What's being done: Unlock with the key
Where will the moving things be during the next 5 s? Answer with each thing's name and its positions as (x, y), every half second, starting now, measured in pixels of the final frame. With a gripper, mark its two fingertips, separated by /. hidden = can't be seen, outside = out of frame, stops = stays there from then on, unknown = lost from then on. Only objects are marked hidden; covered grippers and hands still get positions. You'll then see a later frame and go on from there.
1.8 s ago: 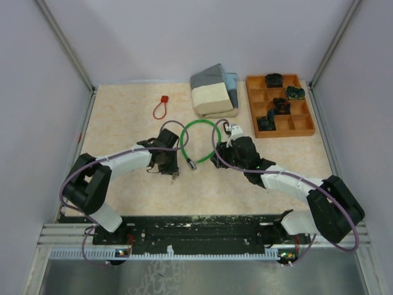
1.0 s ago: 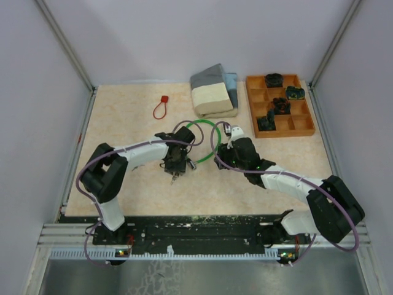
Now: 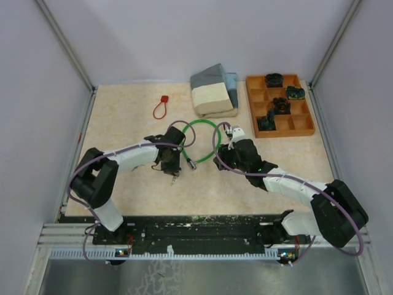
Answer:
robot's left gripper: (175, 174)/(177, 174) (175, 173)/(178, 172) (175, 169)/(181, 169) (172, 174)/(180, 175) (173, 177)/(179, 177) (176, 177)/(178, 177) (178, 175)/(178, 175) (168, 174)/(178, 172) (150, 175)/(163, 168) (153, 175)/(164, 167) (155, 176)/(166, 169)
robot's right gripper: (214, 160)/(223, 157) (203, 167)/(211, 164) (205, 165)/(213, 162) (206, 165)/(215, 162) (206, 165)/(215, 162) (206, 164)/(215, 161) (199, 168)/(207, 165) (191, 170)/(199, 164) (178, 183)/(181, 174) (179, 185)/(181, 178) (177, 181)/(177, 180)

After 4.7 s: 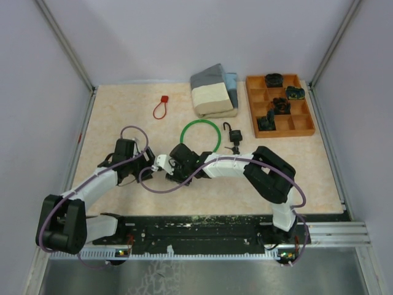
robot's left gripper: (153, 176)/(165, 168) (157, 176)/(167, 168) (157, 175)/(168, 167) (156, 176)/(167, 167) (157, 176)/(167, 168) (161, 178)/(171, 170) (161, 178)/(172, 171) (172, 179)/(183, 178) (178, 182)/(185, 183) (183, 181)/(185, 181) (181, 182)/(181, 182)
robot's right gripper: (178, 184)/(179, 179) (181, 182)/(181, 182) (183, 185)/(184, 180) (176, 187)/(180, 179) (179, 183)/(180, 181) (181, 184)/(181, 183) (182, 184)/(184, 179) (200, 176)/(209, 166) (212, 166)/(226, 157) (211, 165)/(226, 156) (204, 170)/(218, 160)

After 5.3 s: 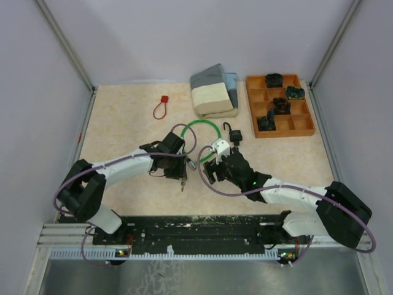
robot's right gripper: (204, 170)/(218, 160) (210, 165)/(225, 156) (211, 164)/(226, 156) (208, 167)/(223, 158) (201, 174)/(213, 165) (200, 175)/(212, 166) (205, 171)/(218, 162) stops

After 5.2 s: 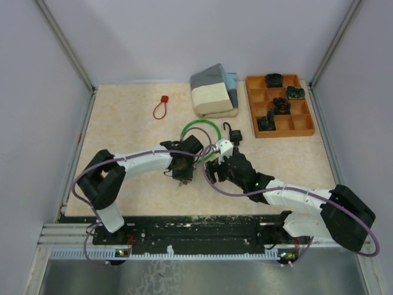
robot's left gripper: (183, 180)/(189, 181) (186, 179)/(186, 179) (182, 178)/(184, 178) (164, 175)/(174, 174) (155, 176)/(168, 169) (157, 175)/(169, 168) (158, 175)/(170, 168) (160, 175)/(172, 169) (163, 175)/(174, 169) stops
robot's right gripper: (205, 170)/(218, 161) (205, 170)/(219, 161) (205, 170)/(218, 161) (193, 184)/(201, 171) (179, 185)/(181, 173) (178, 192)/(178, 185) (181, 190)/(181, 182) (180, 186)/(180, 185) (187, 187)/(187, 185) (190, 192)/(192, 183) (189, 190)/(191, 185)

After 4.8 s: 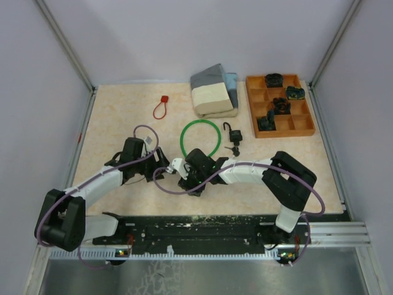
small silver keys on a ring: hidden (189, 186) hidden (192, 179) (192, 178) (194, 174) (195, 169) (197, 166) stops
robot's left gripper: (164, 176)/(176, 170) (166, 175)/(177, 169) (172, 180)/(182, 173) (184, 182)/(190, 175) (190, 176)/(190, 176) (190, 160)/(190, 160) (192, 158)/(192, 158) (193, 159)/(193, 159) (194, 158)/(194, 158) (194, 159)/(195, 159) (184, 154)/(192, 153)
robot's right gripper: (189, 194)/(191, 186) (189, 187)/(190, 186) (192, 181)/(192, 181) (192, 180)/(192, 179) (193, 179)/(194, 178) (196, 169)/(201, 161) (197, 168)/(201, 158) (193, 165)/(197, 158) (193, 164)/(196, 159) (195, 161)/(196, 160) (198, 161)/(199, 161)

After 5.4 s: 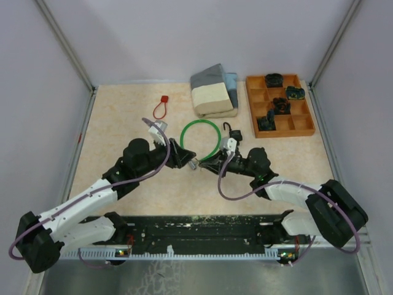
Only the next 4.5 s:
small silver keys on a ring: (199, 164) (201, 167) (201, 167) (201, 167) (200, 166) (201, 165) (202, 165) (202, 166) (202, 168) (209, 168)
robot's left gripper: (187, 151)/(195, 153) (195, 153)/(199, 157) (203, 157)/(203, 157) (202, 159)/(202, 159) (201, 156)/(201, 156) (202, 155)/(202, 155) (202, 155)/(202, 155) (202, 157)/(202, 157) (198, 155)/(201, 158) (188, 153)/(201, 150)
robot's right gripper: (199, 163)/(199, 162) (199, 165)/(199, 164) (201, 164)/(201, 163) (203, 160)/(203, 155) (203, 161)/(203, 157) (202, 163)/(201, 160) (201, 164)/(201, 161) (201, 163)/(201, 162) (202, 164)/(202, 164) (209, 164)/(210, 163)

